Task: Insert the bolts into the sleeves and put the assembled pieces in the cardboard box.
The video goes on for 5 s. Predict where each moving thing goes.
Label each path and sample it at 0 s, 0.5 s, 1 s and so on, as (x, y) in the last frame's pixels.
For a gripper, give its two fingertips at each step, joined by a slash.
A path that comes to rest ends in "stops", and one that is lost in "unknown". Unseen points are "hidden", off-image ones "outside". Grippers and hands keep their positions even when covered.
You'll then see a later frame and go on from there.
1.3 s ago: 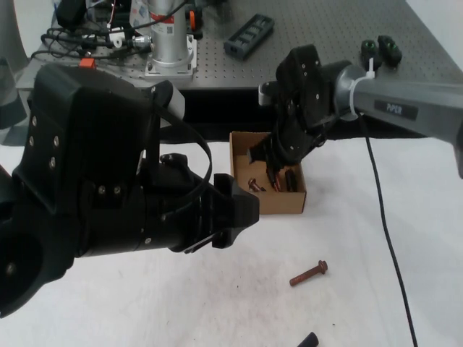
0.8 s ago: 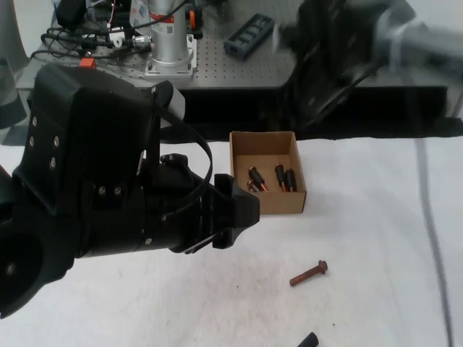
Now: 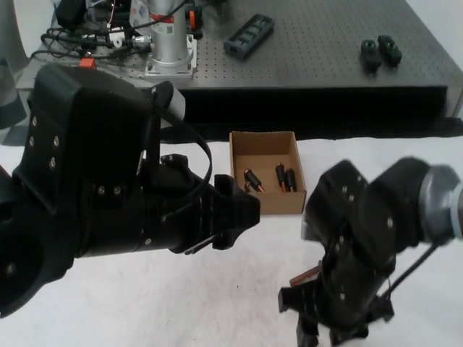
copper-colored bolt: (309, 273) (309, 273) (309, 273) (309, 273) (309, 273) (309, 273) (309, 273) (309, 273) (309, 273) (291, 208) (279, 138)
black sleeve: (307, 342) hidden hidden hidden hidden hidden (395, 254) (406, 258) (418, 262) (412, 254) (333, 272)
left gripper: (258, 210)/(237, 193) (252, 244)/(231, 223) (252, 244)/(231, 223) (252, 245)/(231, 224) (252, 261)/(236, 246) (253, 278)/(240, 267) (262, 287)/(251, 279) (283, 286)/(273, 276) (305, 285)/(296, 273) (295, 215)/(287, 206) (286, 135)/(281, 130)
right gripper: (307, 344)/(339, 343) (291, 346)/(323, 346) (290, 346)/(318, 346) (292, 346)/(305, 346) (327, 312)/(336, 308) (363, 276)/(368, 269) (388, 256)/(391, 247) (398, 258)/(401, 249) (408, 261)/(412, 251) (402, 253)/(405, 242) (326, 274)/(327, 263)

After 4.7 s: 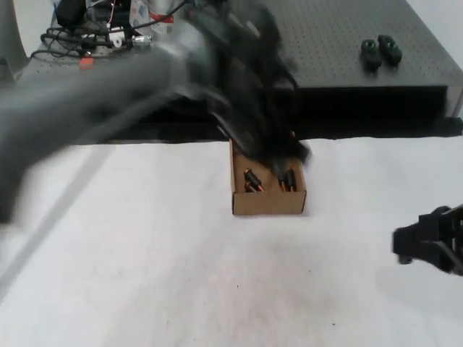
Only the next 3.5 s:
copper-colored bolt: (279, 165) (280, 130) (286, 135) (286, 139) (278, 144) (269, 148) (266, 179) (271, 181)
black sleeve: (405, 248) (302, 268) (277, 212) (280, 181) (275, 161) (269, 140) (265, 174) (268, 179)
left gripper: (284, 169)/(276, 163) (288, 124)/(284, 119) (296, 127)/(292, 123) (285, 143)/(281, 135) (217, 206)/(213, 179) (150, 269)/(145, 223) (104, 346)/(103, 326) (78, 346)/(81, 332)
right gripper: (396, 247)/(398, 236) (296, 271)/(297, 260) (271, 216)/(272, 205) (273, 184)/(277, 175) (269, 164)/(274, 158) (264, 144)/(271, 140) (261, 176)/(271, 174) (310, 153)/(333, 164)

